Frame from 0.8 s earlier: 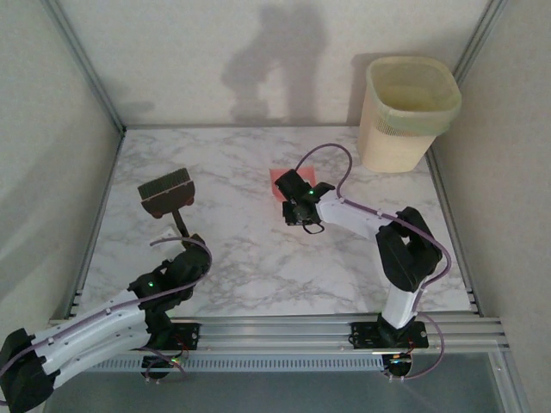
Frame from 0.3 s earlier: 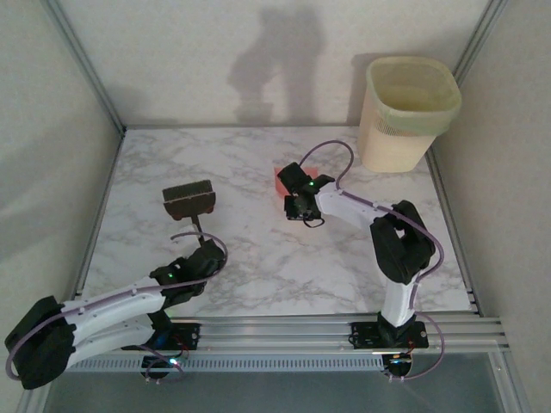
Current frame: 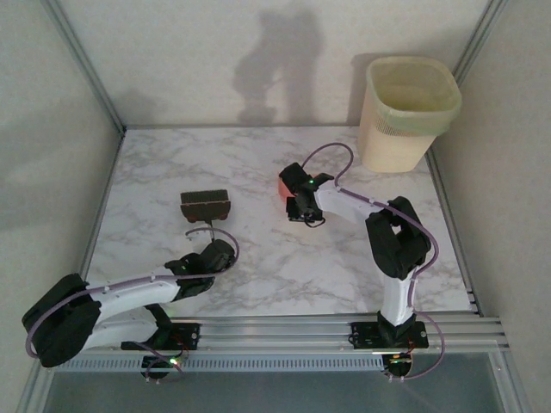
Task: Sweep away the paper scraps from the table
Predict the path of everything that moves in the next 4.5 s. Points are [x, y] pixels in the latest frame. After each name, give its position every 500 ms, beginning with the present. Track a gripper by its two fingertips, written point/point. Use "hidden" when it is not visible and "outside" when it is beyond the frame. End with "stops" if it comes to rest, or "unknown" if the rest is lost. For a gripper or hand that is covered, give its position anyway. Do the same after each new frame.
dark brown hand brush: [207, 214] [228, 216] [241, 215] stops
robot's left gripper: [210, 248]/[218, 245] [226, 249]/[234, 247] [237, 246]/[245, 245] [228, 245]/[251, 242] [219, 213]/[248, 202] [150, 189]/[175, 164] [116, 223]/[134, 196] [119, 218]/[143, 197] [136, 207]/[165, 194] [140, 202]/[170, 192]
robot's right gripper: [297, 216]/[304, 217] [291, 219]/[298, 220] [287, 218]/[301, 220] [301, 209]/[322, 213] [352, 204]/[378, 219] [374, 197]/[406, 207] [362, 208]/[391, 211] [353, 203]/[381, 202] [357, 200]/[385, 201] [358, 199]/[386, 201]

